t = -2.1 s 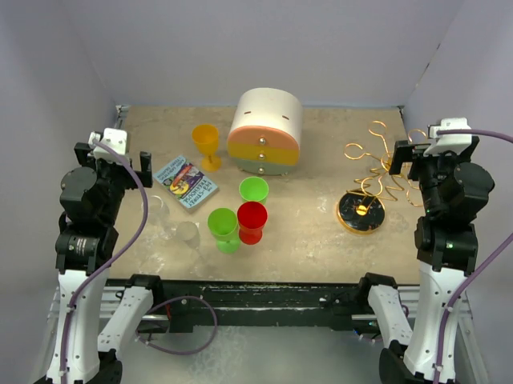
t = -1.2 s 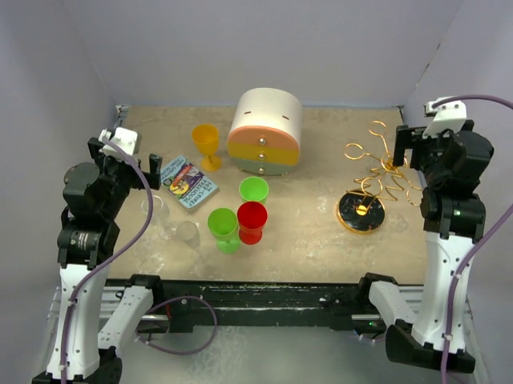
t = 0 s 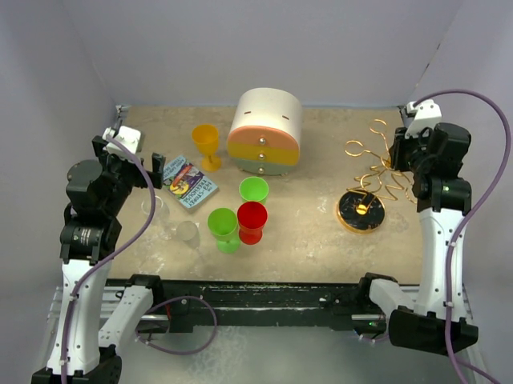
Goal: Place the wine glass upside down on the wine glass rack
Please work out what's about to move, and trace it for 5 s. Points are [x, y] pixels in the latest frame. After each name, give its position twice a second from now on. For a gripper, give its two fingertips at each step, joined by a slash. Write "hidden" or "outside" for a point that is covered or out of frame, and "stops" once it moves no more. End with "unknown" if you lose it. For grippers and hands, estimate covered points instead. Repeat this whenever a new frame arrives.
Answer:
gold wire glass rack with black base: [378, 179] [365, 169] [353, 162] [350, 162] stops
clear champagne flute: [191, 238] [191, 238] [191, 238] [191, 238] [191, 238] [191, 238] [191, 238] [191, 238] [190, 238] [189, 236] [181, 220]
robot's left gripper: [129, 146]/[164, 156] [132, 145]/[167, 156] [136, 146]/[169, 157] [140, 148]/[173, 160] [144, 148]/[175, 162] [157, 164]/[180, 187] [173, 197]/[182, 222] [190, 214]/[192, 230] [188, 212]/[190, 224] [188, 217]/[188, 220] [182, 219]/[182, 219]
robot's right gripper: [392, 149]/[401, 148] [368, 134]/[376, 132] [357, 131]/[364, 128] [351, 133]/[358, 130] [348, 134]/[378, 119] [322, 130]/[348, 106] [317, 144]/[339, 117] [317, 148]/[339, 120] [317, 151]/[339, 123] stops

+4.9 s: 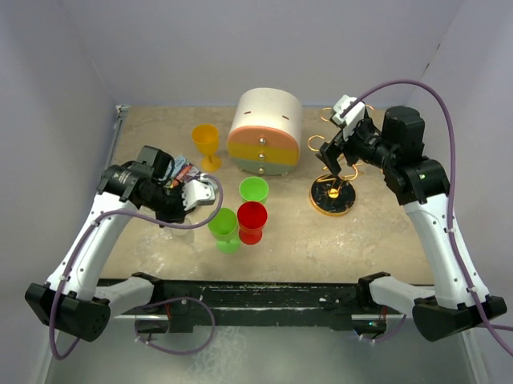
clear champagne flute: [181, 226] [183, 198] [195, 126] [220, 114] [226, 115] [226, 117] [238, 117] [335, 80] [431, 112] [412, 162] [392, 176]
robot's left gripper: [184, 221]/[184, 221] [179, 189]/[179, 189] [178, 121]/[178, 121] [199, 103]/[199, 103] [204, 107]/[204, 107] [204, 109]/[204, 109] [193, 101]/[210, 122] [154, 94]/[188, 118] [157, 105]/[189, 127] [159, 107]/[190, 130] [160, 109]/[191, 132]
robot's right gripper: [317, 153]/[339, 126] [317, 153]/[339, 126] [301, 129]/[322, 104] [271, 119]/[286, 105] [262, 114]/[266, 111] [265, 111]/[265, 111] [284, 103]/[284, 103] [392, 82]/[392, 82] [494, 124]/[494, 124] [469, 150]/[469, 150] [425, 155]/[425, 155]

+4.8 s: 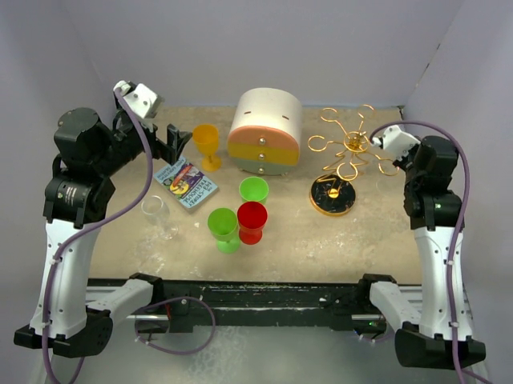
clear champagne flute: [396, 176] [385, 177] [374, 177] [373, 174] [375, 170] [376, 167] [380, 164] [382, 162] stops
robot's right gripper: [437, 153]/[437, 153] [412, 147]/[412, 147] [396, 141]/[396, 141] [391, 136]/[391, 136] [399, 132]/[399, 132] [398, 134]/[398, 134] [400, 135]/[400, 135] [402, 136]/[402, 136] [401, 139]/[403, 135] [401, 143]/[406, 134] [400, 151]/[411, 135]

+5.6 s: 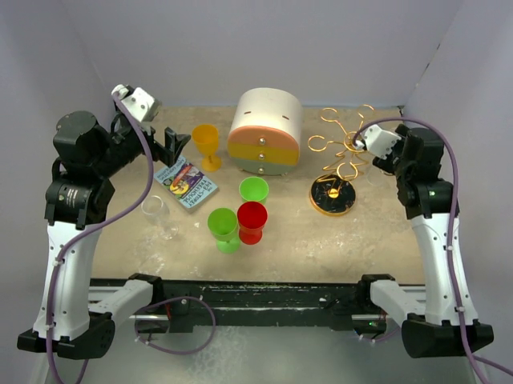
clear wine glass: [159, 216] [159, 216] [159, 216] [159, 216] [159, 216] [159, 216] [159, 214] [158, 201] [178, 165] [197, 129] [217, 107]
robot's left gripper: [159, 111]/[190, 134] [154, 120]/[184, 143] [146, 157]/[172, 177] [135, 179]/[156, 194] [141, 192]/[151, 201] [147, 198]/[152, 203] [152, 202]/[153, 202] [147, 193]/[147, 193] [142, 151]/[143, 151] [173, 112]/[173, 112] [195, 87]/[195, 87]
robot's right gripper: [409, 158]/[424, 139] [422, 131]/[450, 116] [384, 122]/[419, 103] [351, 123]/[380, 102] [348, 123]/[375, 102] [347, 125]/[374, 103] [347, 126]/[375, 105] [348, 126]/[376, 104] [342, 123]/[372, 101] [307, 111]/[329, 90] [279, 104]/[295, 92]

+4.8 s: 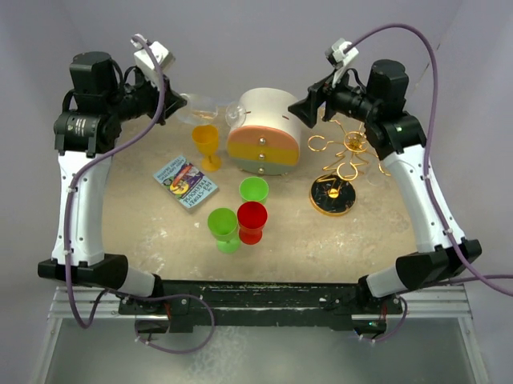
clear wine glass: [207, 111] [227, 107] [239, 107] [238, 108] [239, 111] [245, 109] [324, 81] [403, 77] [416, 99] [405, 122] [386, 130]
robot's left gripper: [186, 99]/[186, 99] [212, 90]/[212, 90] [214, 97]/[214, 97] [214, 98]/[214, 98] [215, 100]/[216, 101] [197, 98]/[212, 112] [166, 104]/[195, 127] [157, 111]/[187, 132] [156, 112]/[187, 133] stops
robot's right gripper: [289, 107]/[307, 89] [269, 112]/[281, 103] [272, 113]/[280, 109] [268, 114]/[272, 112] [268, 114]/[268, 114] [277, 109]/[277, 108] [356, 78]/[357, 78] [465, 81]/[466, 81] [465, 98]/[465, 98] [442, 98]/[442, 98] [420, 98]/[420, 98]

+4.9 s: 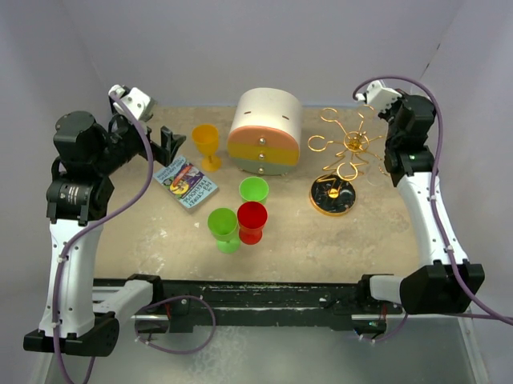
clear wine glass: [386, 130] [381, 134] [373, 141] [372, 142] [371, 141] [370, 140] [368, 138] [364, 137] [362, 135] stops
robot's right gripper: [423, 97]/[423, 97] [408, 102]/[408, 101] [396, 108]/[396, 108] [386, 106]/[386, 106] [379, 108]/[380, 108] [379, 107]/[379, 107] [375, 108]/[375, 108] [372, 109]/[372, 109] [371, 105]/[371, 105] stops

